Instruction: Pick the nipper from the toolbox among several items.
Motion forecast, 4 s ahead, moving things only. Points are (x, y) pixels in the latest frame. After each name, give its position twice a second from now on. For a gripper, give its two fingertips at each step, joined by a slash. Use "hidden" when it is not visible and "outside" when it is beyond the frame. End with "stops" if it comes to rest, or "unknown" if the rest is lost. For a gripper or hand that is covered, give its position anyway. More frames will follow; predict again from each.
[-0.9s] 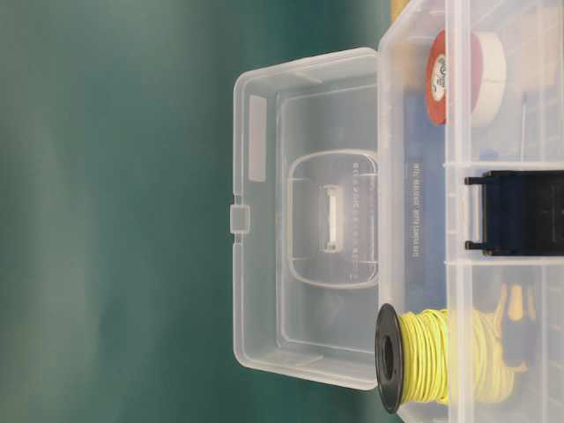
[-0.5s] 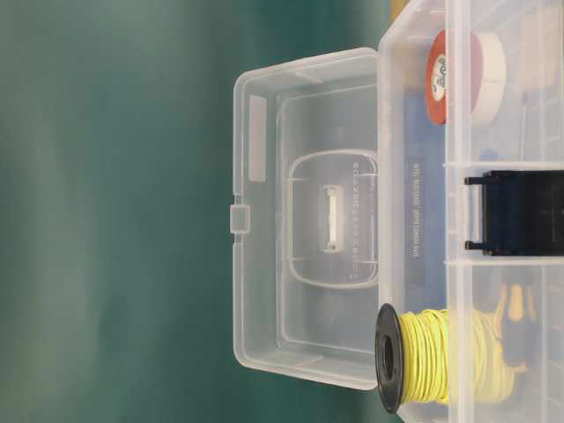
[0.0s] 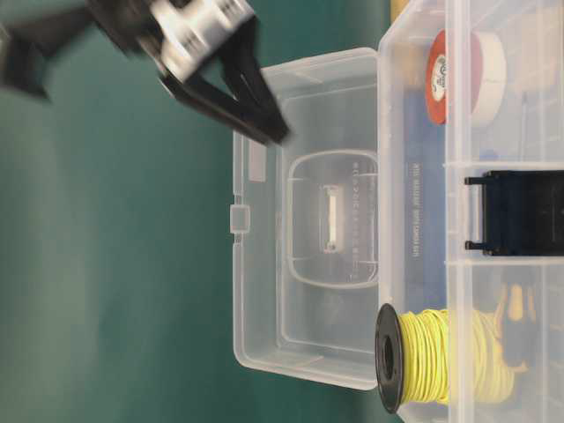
blue-handled nipper: (492, 203) (492, 203) (492, 203) (465, 188) (419, 162) (390, 145) hidden hidden hidden
black robot gripper: (285, 138)/(268, 143) (477, 204)/(462, 209) (490, 202)/(476, 210) (463, 190)/(448, 199) (408, 168)/(391, 180) (374, 155)/(354, 167) outside (555, 109)/(487, 145) outside

